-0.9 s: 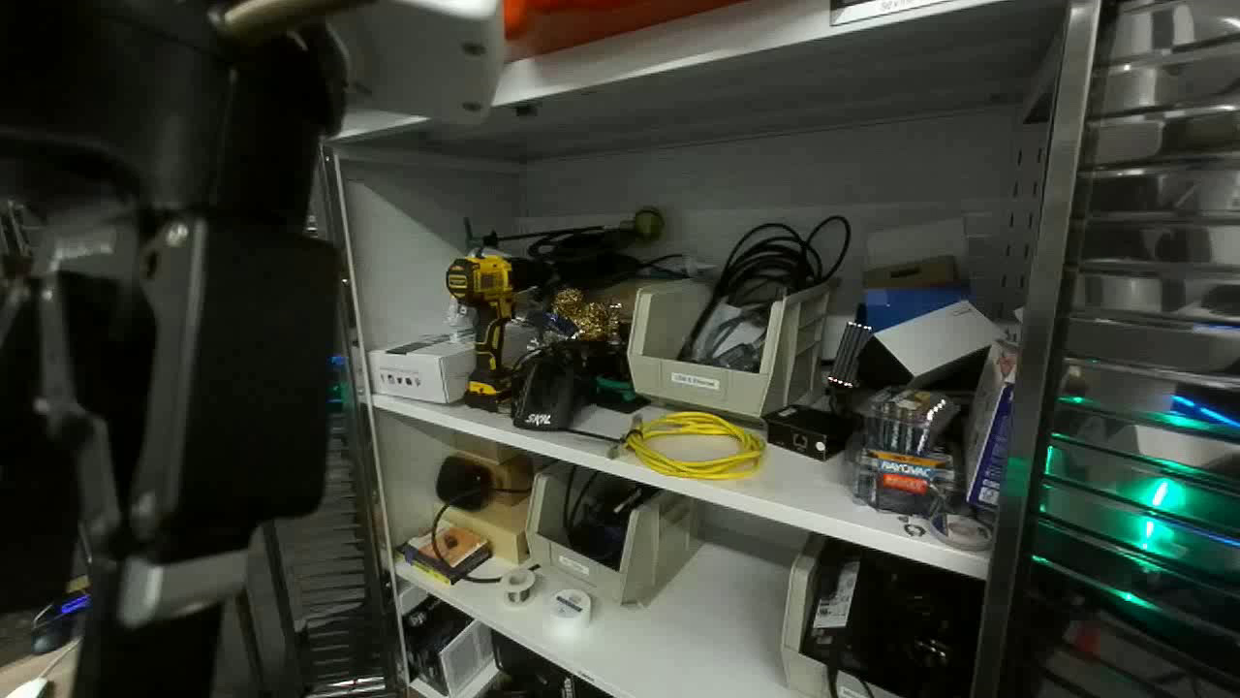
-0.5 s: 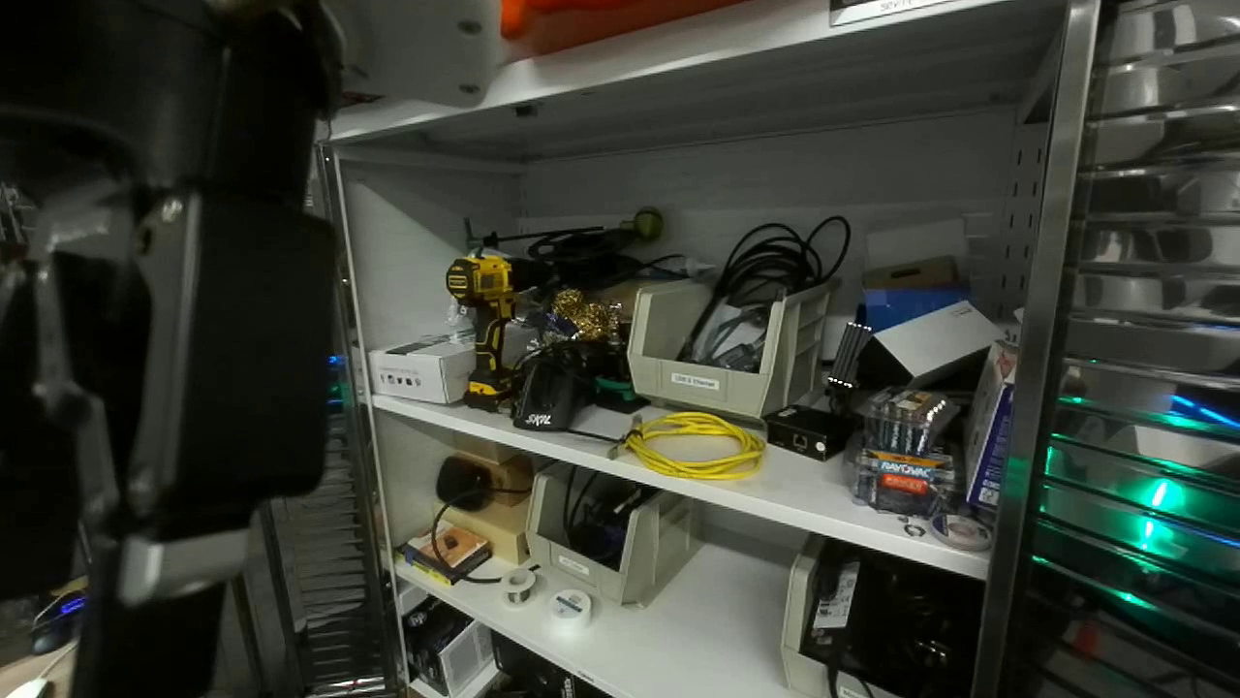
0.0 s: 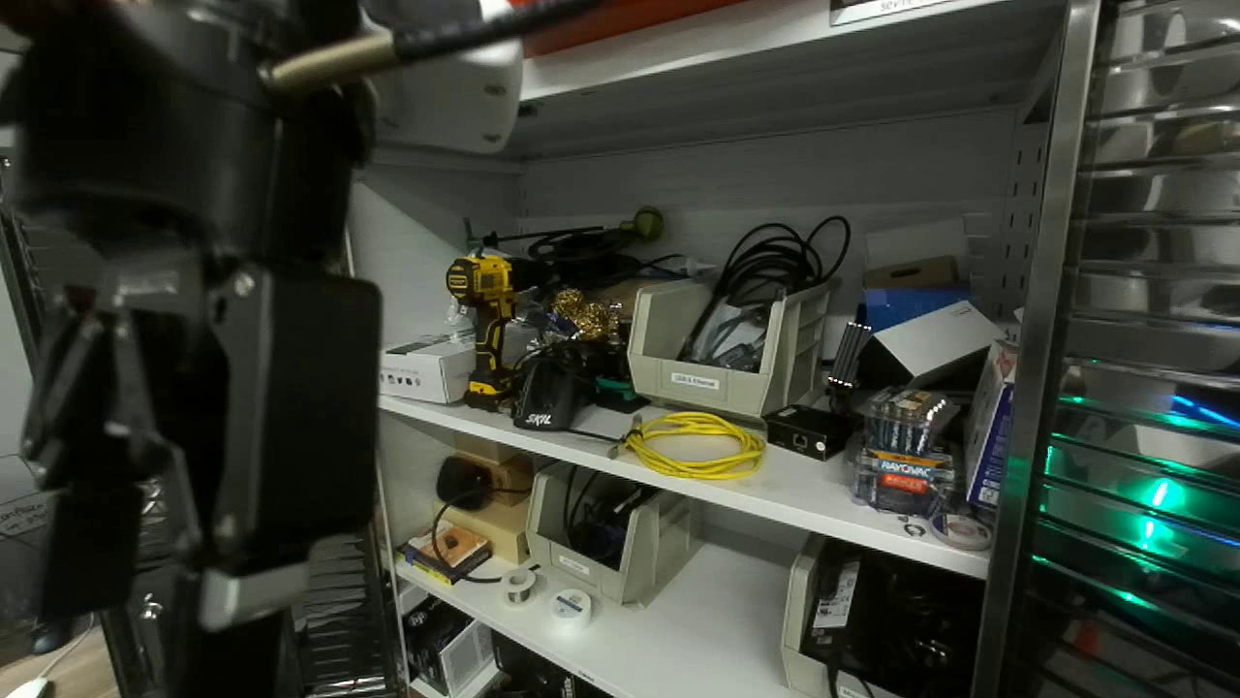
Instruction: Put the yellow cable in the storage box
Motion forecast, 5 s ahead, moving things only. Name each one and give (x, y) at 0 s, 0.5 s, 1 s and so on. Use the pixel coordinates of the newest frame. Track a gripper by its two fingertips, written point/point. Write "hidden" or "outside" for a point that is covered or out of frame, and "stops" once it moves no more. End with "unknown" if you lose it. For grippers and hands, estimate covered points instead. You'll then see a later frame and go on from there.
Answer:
coiled yellow cable: (694, 446) (694, 446) (694, 446) (694, 446) (687, 448) (680, 450) (672, 452) (669, 424) (665, 395) (699, 320) (736, 272)
gripper: outside/(87, 619) (488, 658)/(385, 597) (594, 582)/(537, 525) (662, 505)/(630, 456) (688, 485)/(667, 441) (686, 492)/(670, 455) (674, 491)/(669, 481) (650, 505)/(648, 499) (664, 452)/(662, 445) (683, 359)/(681, 352) (737, 307)/(735, 300)

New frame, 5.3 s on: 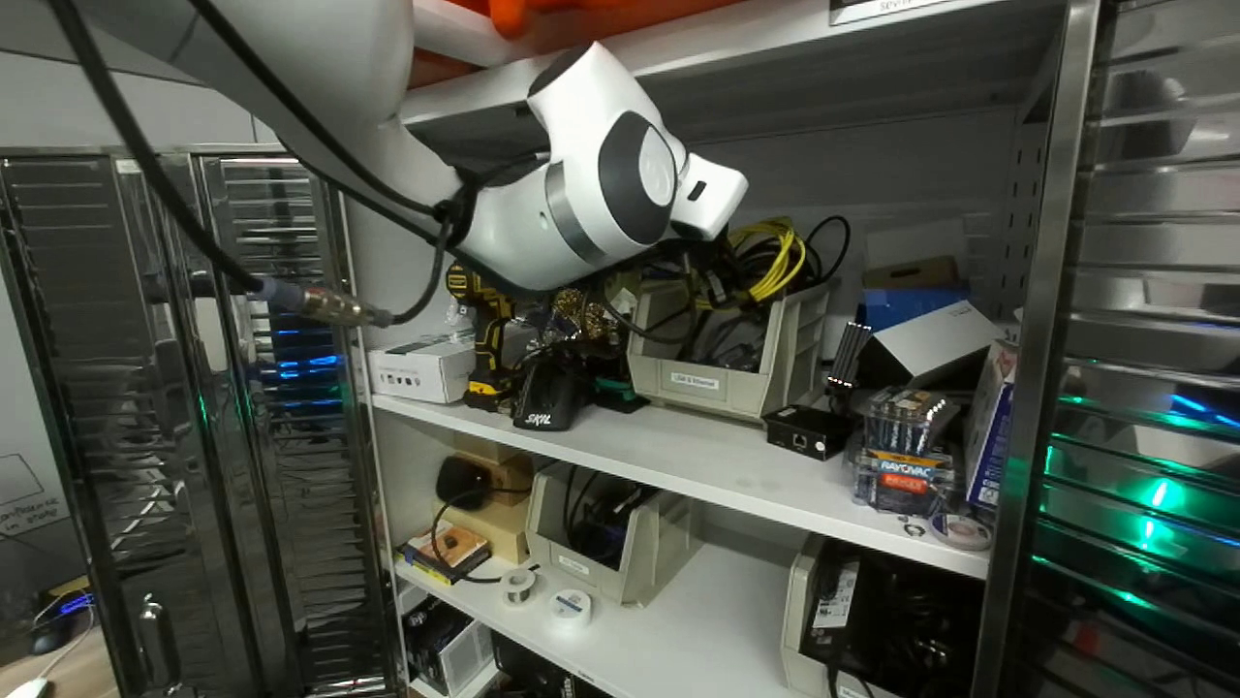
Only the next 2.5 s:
coiled yellow cable: (756, 264) (752, 289) (746, 320) stops
gripper: (750, 306)/(749, 300) (752, 319)/(751, 313) (743, 349)/(733, 318) (717, 361)/(696, 314) (668, 413)/(633, 367) (517, 401)/(466, 351)

